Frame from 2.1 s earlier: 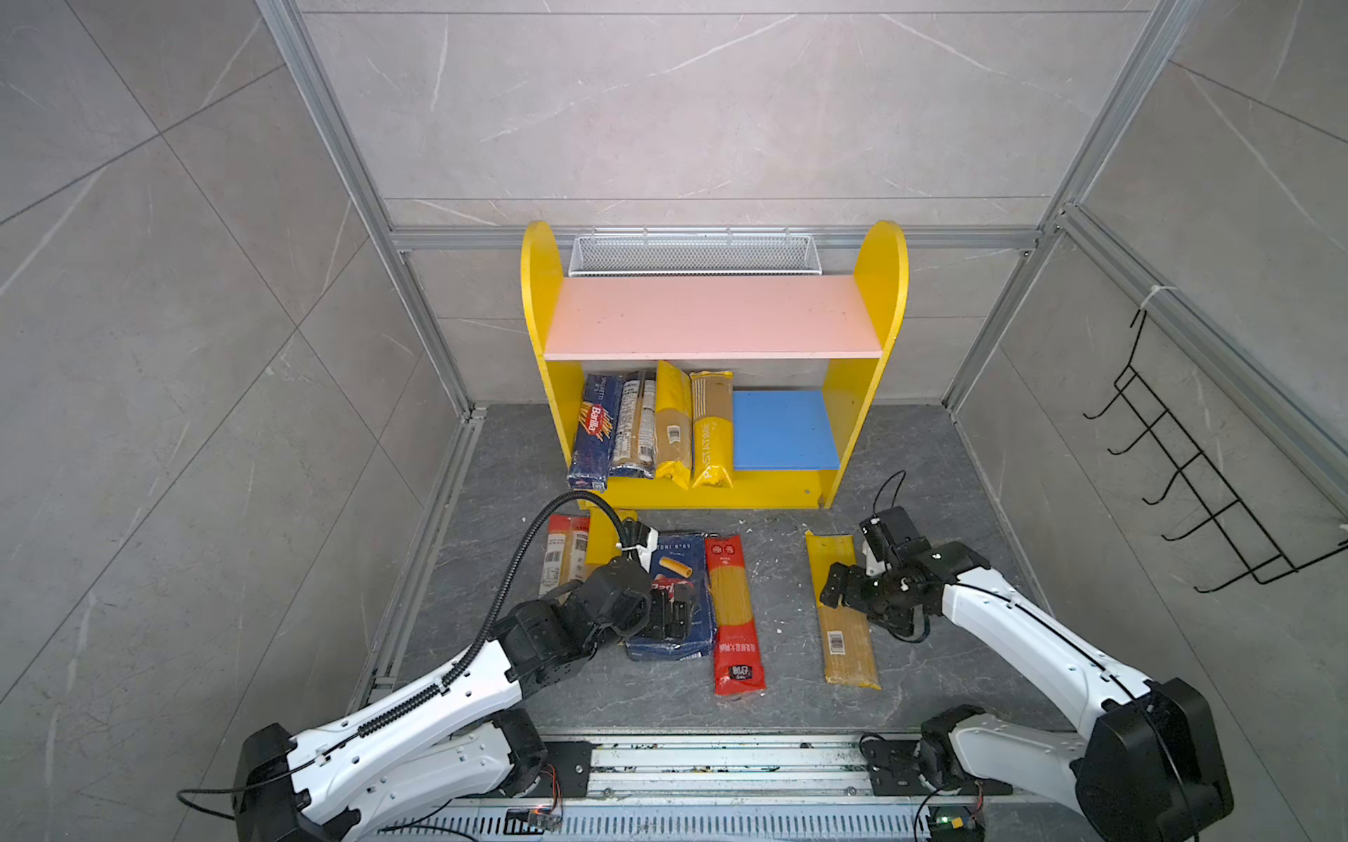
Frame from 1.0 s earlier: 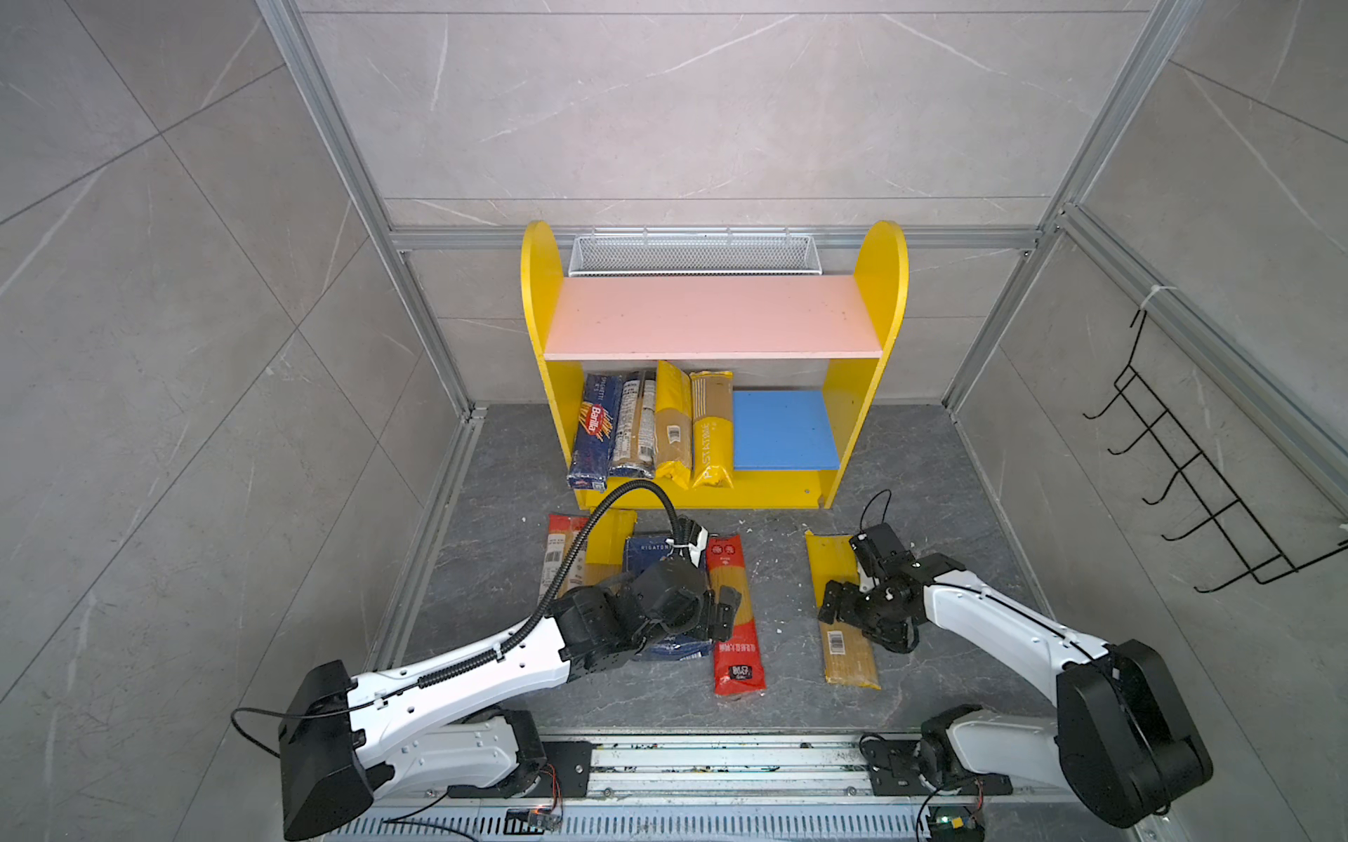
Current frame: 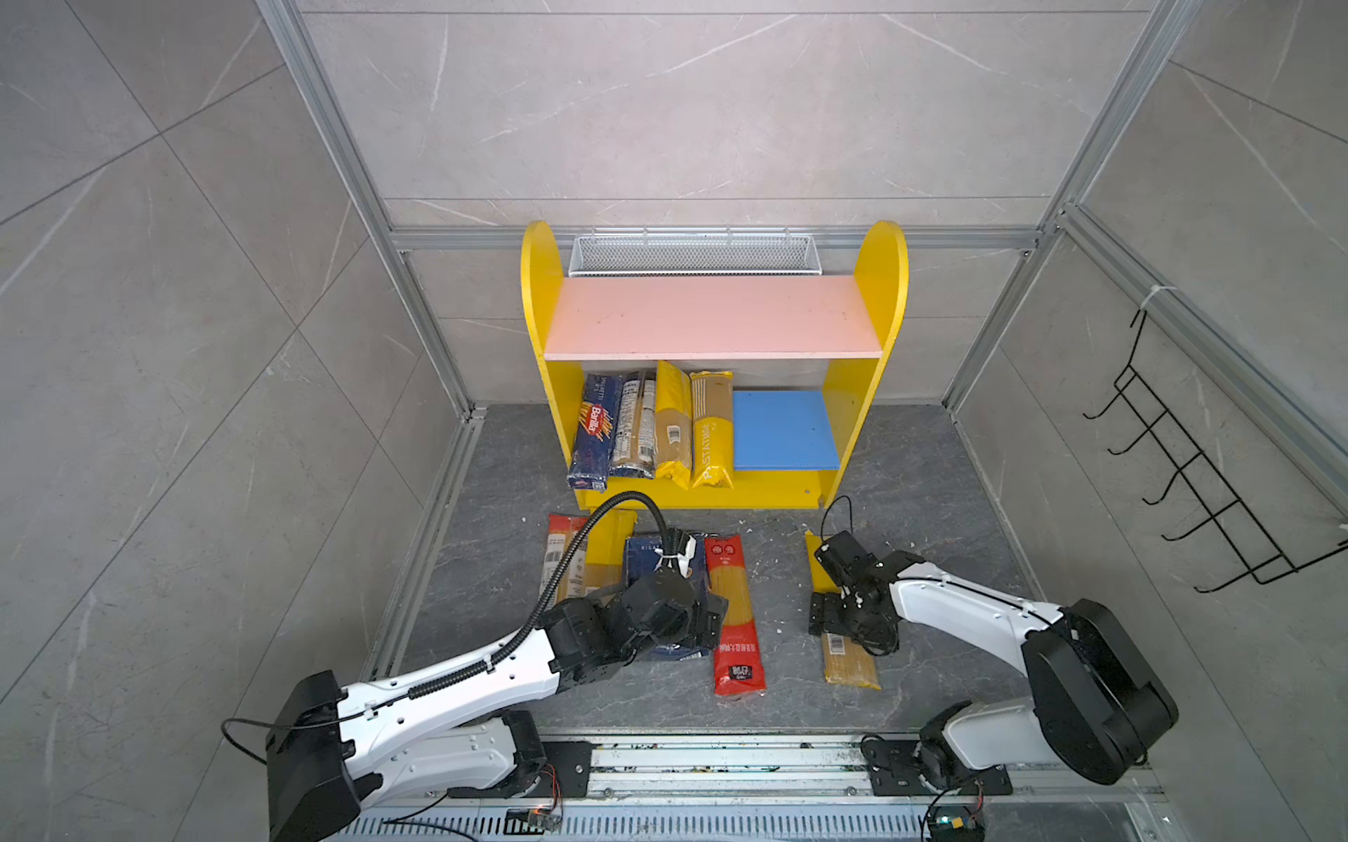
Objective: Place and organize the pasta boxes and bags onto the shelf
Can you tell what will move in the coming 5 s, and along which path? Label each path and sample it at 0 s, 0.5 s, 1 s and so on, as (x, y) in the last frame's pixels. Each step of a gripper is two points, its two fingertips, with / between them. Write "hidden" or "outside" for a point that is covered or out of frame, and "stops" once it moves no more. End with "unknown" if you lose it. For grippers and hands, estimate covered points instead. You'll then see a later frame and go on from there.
yellow spaghetti bag: (842, 610) (833, 607) (830, 608) (815, 592) (786, 564) (791, 605) (798, 626) (798, 633) (794, 625) (793, 576) (783, 502)
robot's left gripper: (670, 590)/(725, 605) (658, 591)/(713, 605) (652, 592)/(708, 606) (638, 598)/(694, 613) (619, 600)/(676, 611) (602, 603)/(661, 610) (598, 606)/(657, 612) (600, 594)/(659, 600) (603, 578)/(664, 588) (615, 574)/(674, 584) (624, 554)/(681, 562)
robot's right gripper: (816, 629)/(869, 641) (802, 628)/(855, 636) (799, 628)/(852, 636) (794, 609)/(833, 615) (772, 587)/(791, 593) (782, 630)/(799, 635) (785, 648)/(801, 654) (788, 656)/(803, 662) (780, 642)/(795, 649) (781, 606)/(795, 613) (772, 519)/(786, 528)

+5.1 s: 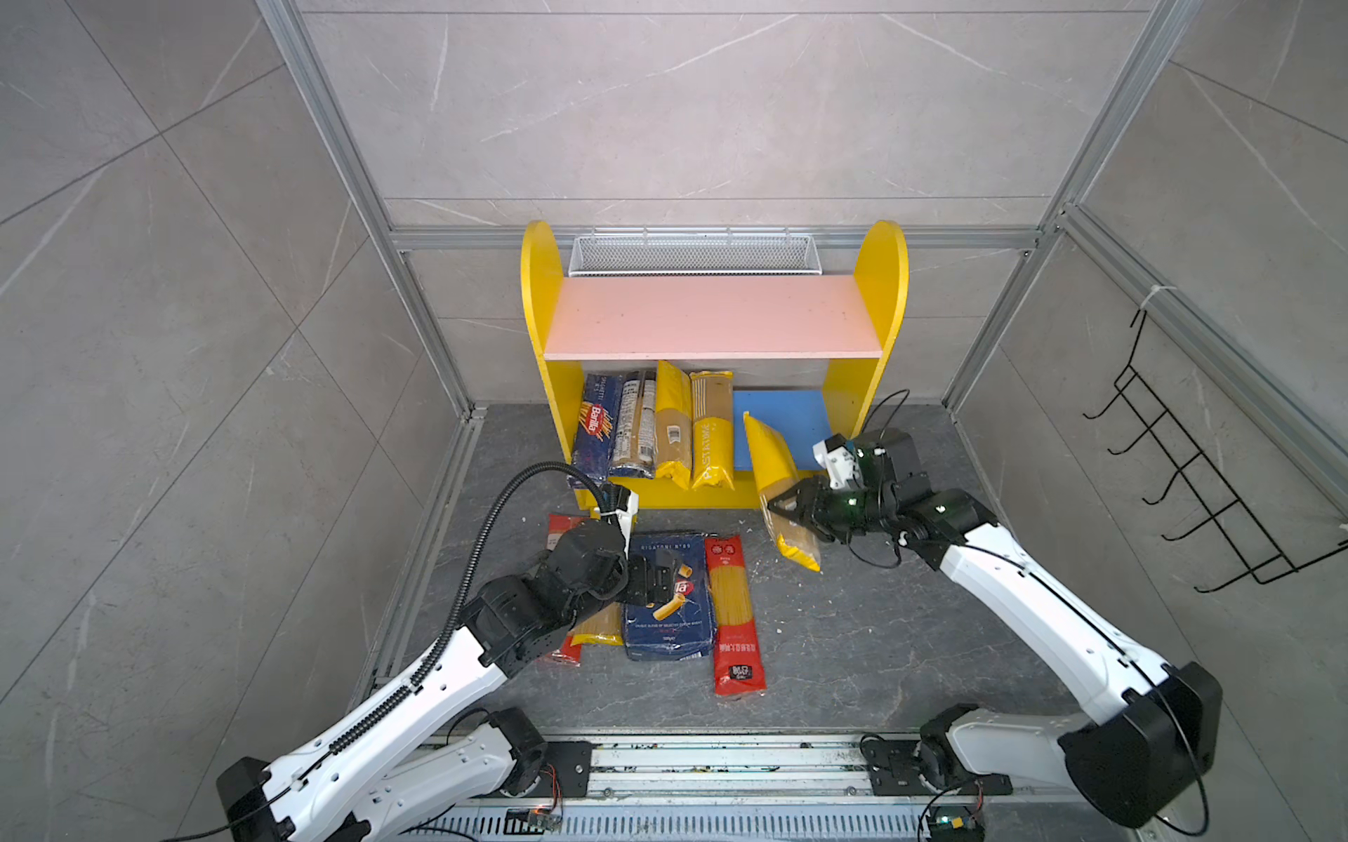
yellow spaghetti bag: (781, 490) (766, 438) (759, 427) stops
robot's left gripper: (623, 551)/(679, 558) (617, 541)/(671, 545) (608, 544)/(662, 545) (607, 544)/(660, 546) (595, 548)/(650, 549) (554, 564)/(613, 562) (542, 590)/(600, 582) (552, 613)/(606, 602) (562, 609)/(616, 598) (591, 586)/(643, 575) (589, 588)/(639, 578)
robot's right gripper: (770, 505)/(783, 515) (757, 446)/(768, 457) (752, 432)/(764, 441) (749, 431)/(771, 447) (758, 433)/(780, 447) (778, 468)/(803, 481) (795, 552)/(823, 561) (779, 609)/(812, 615) (755, 633)/(794, 634) (728, 640)/(768, 635) (713, 652)/(756, 640)

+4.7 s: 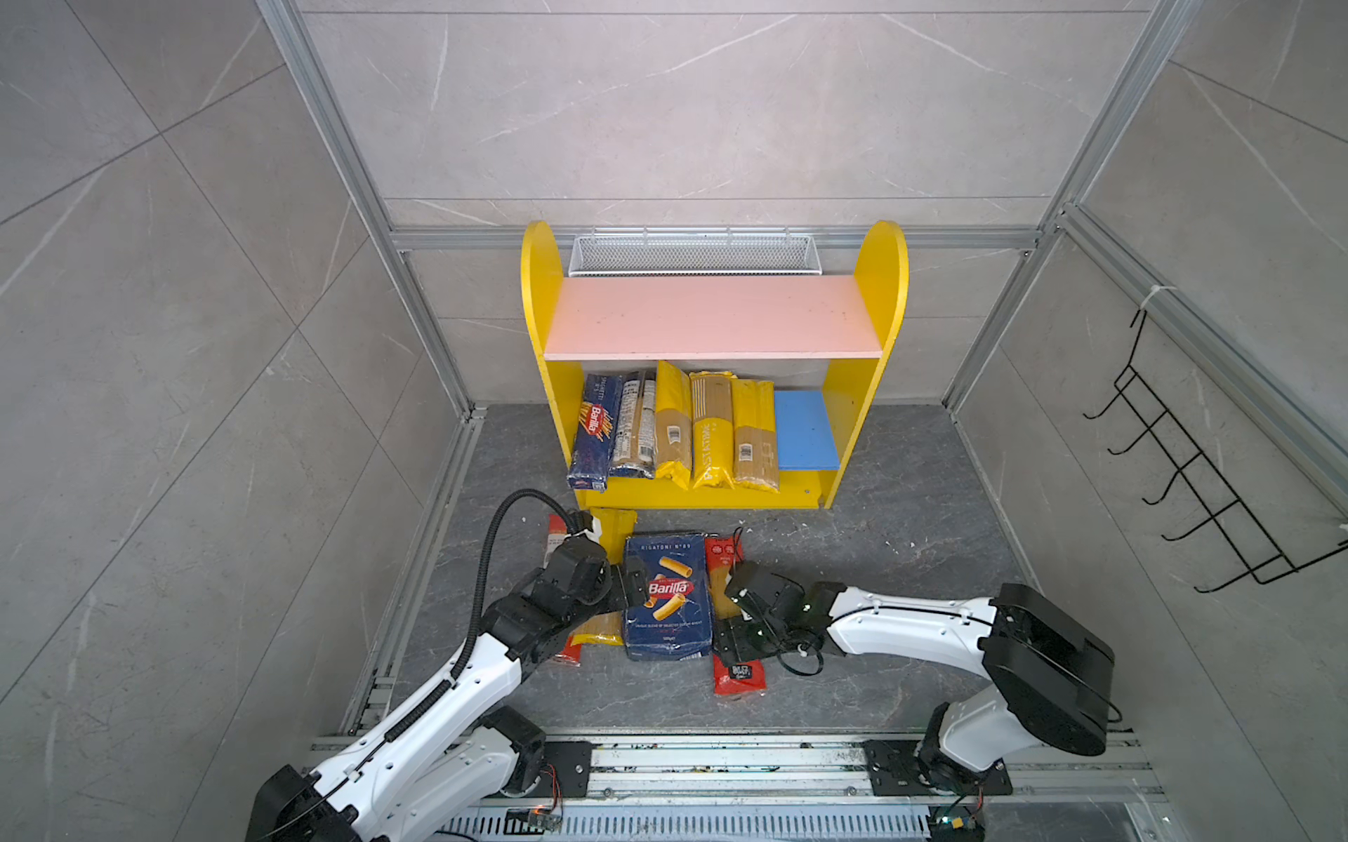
red spaghetti bag: (733, 615) (733, 617) (741, 612) (745, 610) (744, 610) (742, 610) (741, 610) (741, 610) (741, 610) (744, 610) (754, 631)
robot's right gripper: (714, 649)/(755, 639) (716, 651)/(760, 641) (737, 650)/(785, 642) (745, 647)/(799, 638) (734, 642)/(786, 631) (720, 631)/(771, 618) (718, 629)/(769, 616) (716, 629)/(767, 615) (715, 613)/(763, 604) (730, 608)/(756, 606) (740, 629)/(761, 629)

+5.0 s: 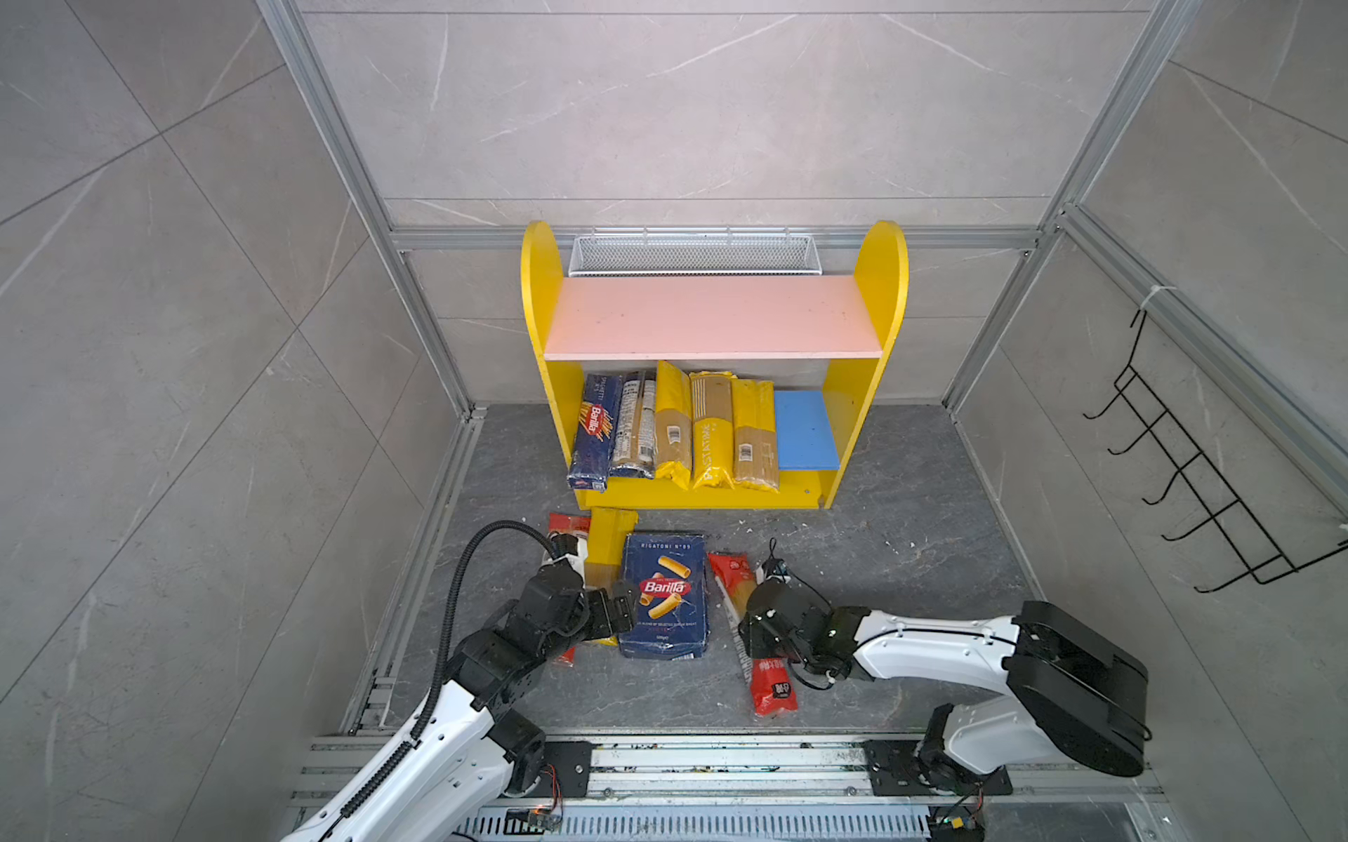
red spaghetti bag: (754, 631) (769, 627) (779, 623) (800, 598) (809, 554) (807, 482) (803, 460) (800, 441) stops
robot's left gripper: (587, 600)/(638, 591) (592, 585)/(643, 575) (597, 564)/(649, 554) (601, 547)/(654, 538) (607, 534)/(660, 528) stops
robot's right gripper: (740, 629)/(761, 629) (758, 625)/(772, 628) (769, 617)/(780, 622) (789, 591)/(799, 595) (797, 548)/(807, 553) (797, 479)/(807, 485) (790, 440)/(800, 445) (790, 439)/(800, 442) (790, 435)/(801, 437) (789, 439)/(801, 440) (796, 424)/(809, 425)

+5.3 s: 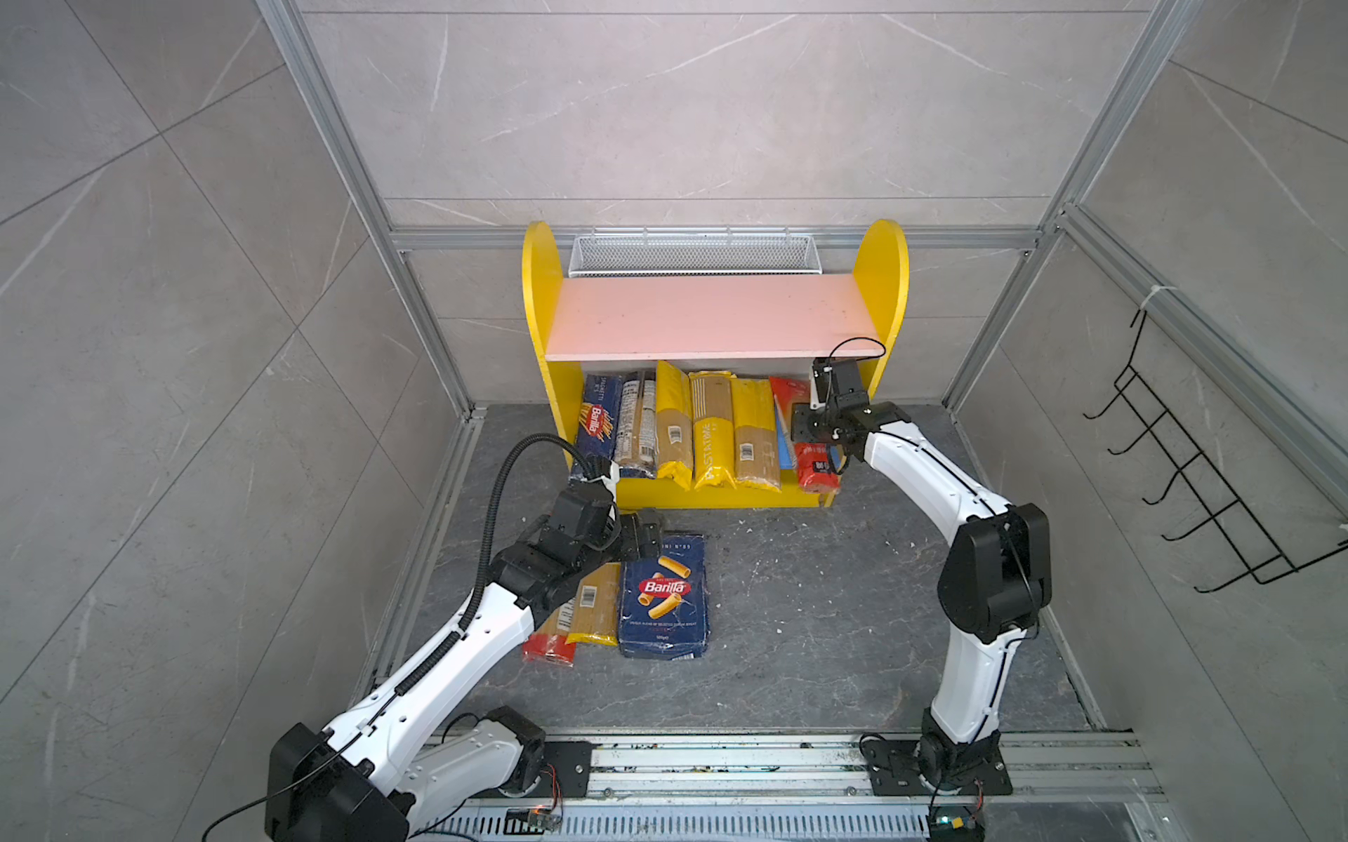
robot's left gripper: (609, 524)/(662, 520) (609, 524)/(662, 520) (606, 521)/(659, 517) (591, 550)/(644, 544) (584, 591)/(635, 582) (587, 616)/(635, 603) (598, 620)/(643, 606) (605, 622)/(640, 609) (619, 618)/(645, 609) (629, 610)/(648, 602) (634, 600)/(652, 592)
robot's right gripper: (794, 420)/(820, 421) (787, 428)/(822, 428) (806, 442)/(846, 444) (810, 482)/(852, 485) (792, 551)/(836, 549) (744, 621)/(789, 614) (707, 626)/(749, 623) (693, 623)/(729, 628) (679, 617)/(710, 623) stops

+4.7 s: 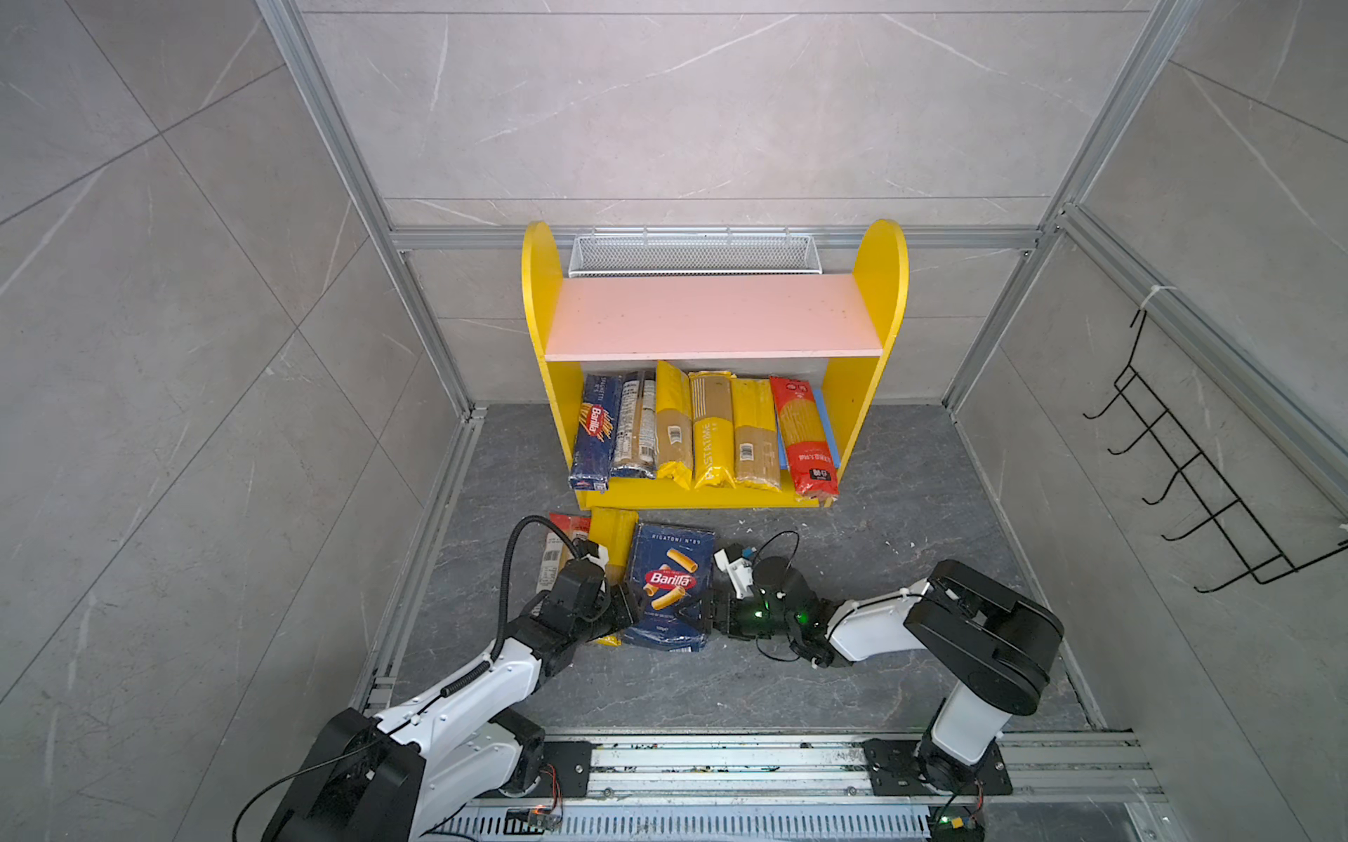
wide blue Barilla box: (670, 585) (674, 581) (682, 579) (687, 581) (680, 577) (683, 578) (685, 580) (687, 588) (698, 603) (715, 618) (727, 620)
robot's left gripper: (630, 606)/(649, 599) (635, 599)/(653, 591) (647, 590)/(662, 582) (649, 598)/(663, 590) (649, 604)/(663, 595) (661, 602)/(675, 594) (650, 626)/(683, 612) (627, 636)/(664, 620) (613, 635)/(654, 618) (597, 639)/(638, 623) (591, 637)/(634, 619)
robot's right gripper: (674, 614)/(703, 621) (674, 613)/(702, 620) (674, 613)/(703, 620) (681, 611)/(710, 619) (681, 603)/(708, 612) (677, 600)/(706, 609) (683, 611)/(705, 616) (683, 618)/(703, 623) (700, 635)/(720, 639) (717, 651)/(739, 654) (731, 655)/(753, 654)

